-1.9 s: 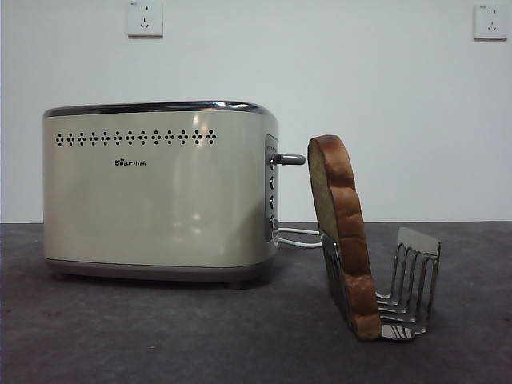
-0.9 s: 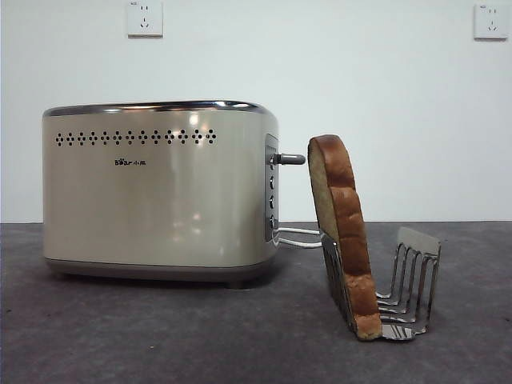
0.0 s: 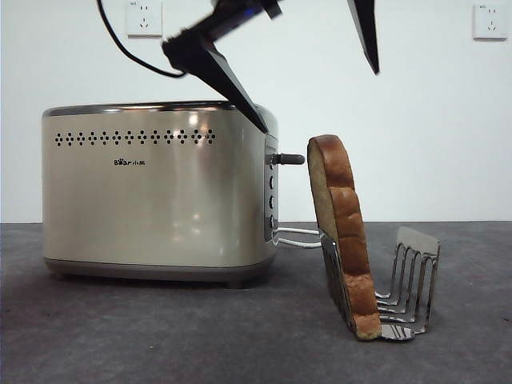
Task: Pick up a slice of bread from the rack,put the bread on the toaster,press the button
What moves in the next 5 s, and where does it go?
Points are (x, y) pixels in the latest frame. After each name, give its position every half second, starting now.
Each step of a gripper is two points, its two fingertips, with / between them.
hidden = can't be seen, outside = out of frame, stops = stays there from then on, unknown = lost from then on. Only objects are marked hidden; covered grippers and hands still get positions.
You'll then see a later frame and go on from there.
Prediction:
slice of bread: (344, 237) (344, 237) (342, 237) (342, 192) hidden (168, 0) (148, 0) (146, 29) (149, 61) (147, 81) (159, 104)
left gripper: (266, 133)/(377, 74) (274, 180)/(378, 140) (312, 165)/(329, 152) (308, 124)/(326, 110) outside outside outside outside (133, 24)/(140, 18) (137, 52)/(144, 45) (155, 74)/(161, 67)

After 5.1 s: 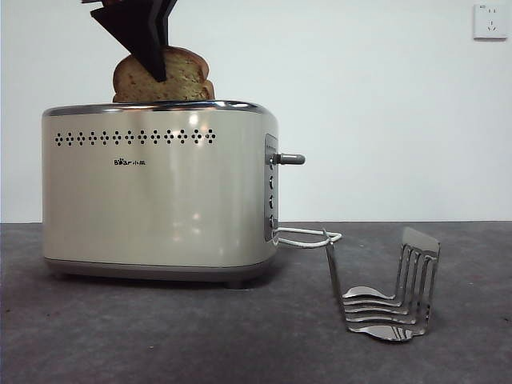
slice of bread: (163, 111) (155, 118) (155, 118) (155, 118) (155, 119) (156, 121) (157, 147) (157, 161) hidden hidden (157, 161)
grey toaster lever: (290, 159) (290, 159) (290, 159) (290, 159) (290, 160) (290, 162) (290, 186) (290, 203) (290, 211) (290, 211) (290, 199)
left gripper: (161, 81)/(166, 74) (154, 68)/(174, 50) outside outside outside outside outside outside outside outside outside
right gripper: outside outside (465, 22)/(468, 27) (353, 84)/(355, 88) (298, 134)/(300, 138) (294, 153)/(297, 157) (289, 177)/(292, 181) (287, 194)/(290, 197) (285, 202)/(287, 205) (287, 201)/(289, 205) (301, 192)/(303, 196)

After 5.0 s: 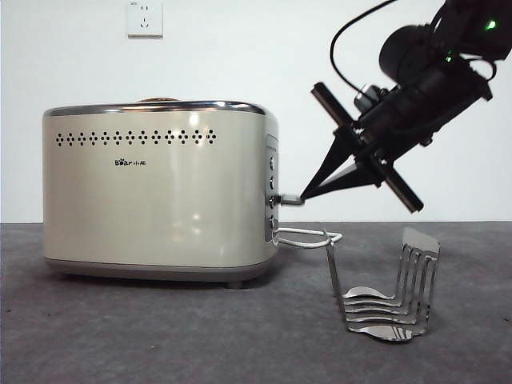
slice of bread: (157, 162) (157, 137) (157, 127) stops
grey toaster lever: (290, 200) (290, 176) (290, 166) stops
right gripper: (300, 196)/(302, 200) (324, 100)/(327, 104) (410, 37)/(413, 42) outside outside outside outside outside outside outside outside

